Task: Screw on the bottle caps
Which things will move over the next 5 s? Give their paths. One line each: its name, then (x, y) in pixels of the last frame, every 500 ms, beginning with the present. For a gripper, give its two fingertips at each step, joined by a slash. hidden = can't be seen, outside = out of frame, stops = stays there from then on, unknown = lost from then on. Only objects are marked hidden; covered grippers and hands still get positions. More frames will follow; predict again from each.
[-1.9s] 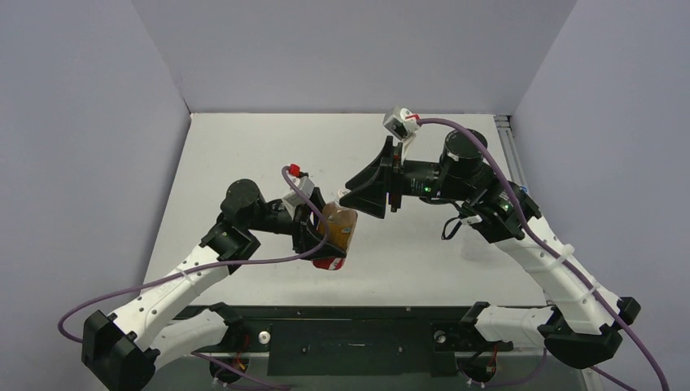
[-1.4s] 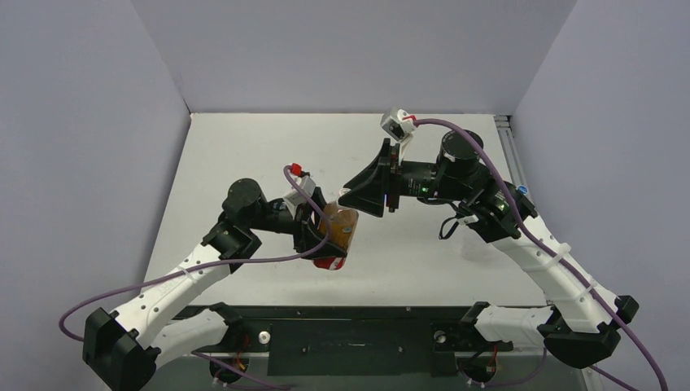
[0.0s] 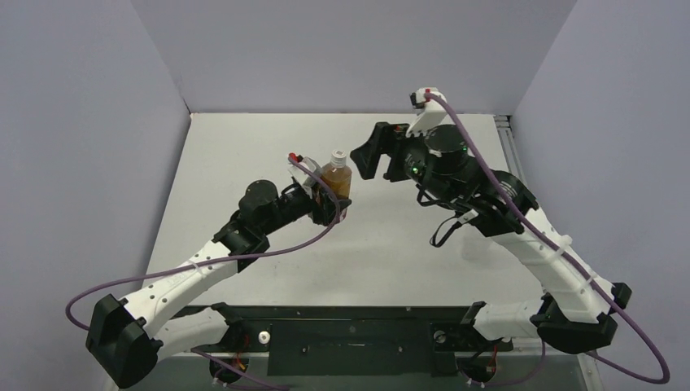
amber drink bottle with white cap: (335, 187) (341, 216) (340, 213) (339, 210) (336, 207) (334, 208) (340, 217) (335, 211) (336, 225) stops
robot's left gripper: (339, 187)/(349, 198) (353, 214)/(354, 228) (356, 219)/(355, 232) (357, 218)/(356, 231) (351, 209)/(351, 221) (349, 216)/(347, 229) (357, 220)/(355, 231) (348, 207)/(346, 217) (352, 231)/(347, 244) (352, 233)/(348, 246) (354, 226)/(352, 239)
robot's right gripper: (353, 152)/(383, 151) (333, 173)/(351, 161) (318, 182)/(331, 165) (314, 187)/(329, 169) (327, 186)/(343, 166) (338, 179)/(354, 158) (316, 186)/(334, 168) (351, 188)/(367, 168) (341, 188)/(352, 176) (340, 190)/(346, 182) (344, 183)/(348, 179)

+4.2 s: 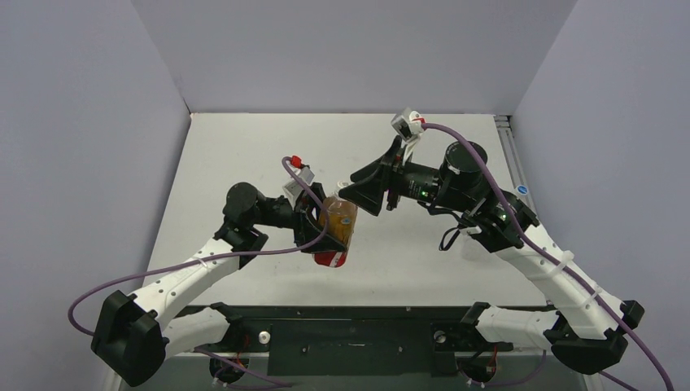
amber drink bottle with white cap: (336, 227) (338, 226) (345, 213) (351, 198) (345, 198) (346, 221) (348, 218) (352, 201) (351, 202) (392, 200) (426, 198)
robot's left gripper: (352, 232)/(348, 245) (353, 232)/(349, 245) (356, 210)/(359, 223) (353, 194)/(364, 204) (350, 196)/(358, 208) (359, 225)/(358, 239) (360, 219)/(361, 234) (356, 202)/(364, 215) (353, 203)/(361, 217) (335, 195)/(356, 221) (325, 198)/(346, 224)
robot's right gripper: (341, 191)/(349, 180) (342, 187)/(345, 183) (346, 172)/(352, 169) (352, 159)/(361, 160) (362, 150)/(390, 149) (347, 193)/(356, 184) (347, 185)/(354, 182) (340, 177)/(362, 174) (352, 179)/(357, 178) (397, 173)/(405, 173) (440, 174)/(447, 176)

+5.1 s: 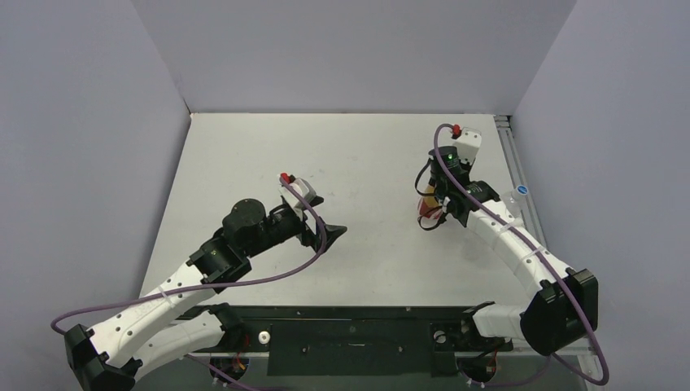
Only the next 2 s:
robot's left gripper: (324, 200)/(346, 226) (322, 200)/(344, 224) (321, 199)/(343, 223) (320, 199)/(342, 222) (295, 175)/(327, 182)
robot's right gripper: (443, 174)/(449, 176) (441, 174)/(448, 177) (434, 175)/(452, 182) (431, 164)/(454, 173) (435, 132)/(462, 143)

